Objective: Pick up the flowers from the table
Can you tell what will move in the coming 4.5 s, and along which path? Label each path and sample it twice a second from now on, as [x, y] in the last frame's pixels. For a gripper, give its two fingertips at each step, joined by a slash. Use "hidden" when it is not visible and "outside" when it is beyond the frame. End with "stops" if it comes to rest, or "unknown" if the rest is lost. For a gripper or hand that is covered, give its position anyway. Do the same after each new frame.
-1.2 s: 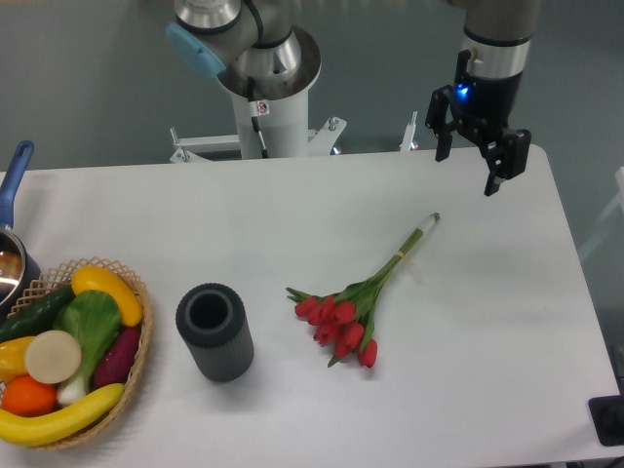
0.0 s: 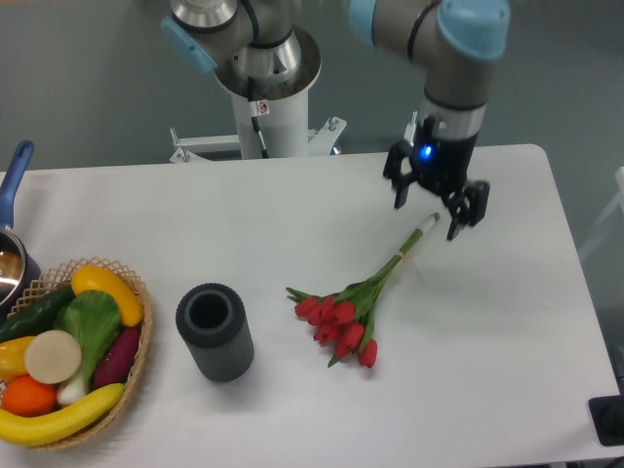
gripper: [449, 231]/[400, 203] [429, 280]/[380, 253] [416, 284]/[372, 256] [402, 290]/[361, 260] [394, 294]/[355, 264] [392, 295]/[353, 265] [387, 296]/[354, 270] [379, 292]/[363, 280] [377, 291]/[368, 283] [385, 286]/[375, 280]

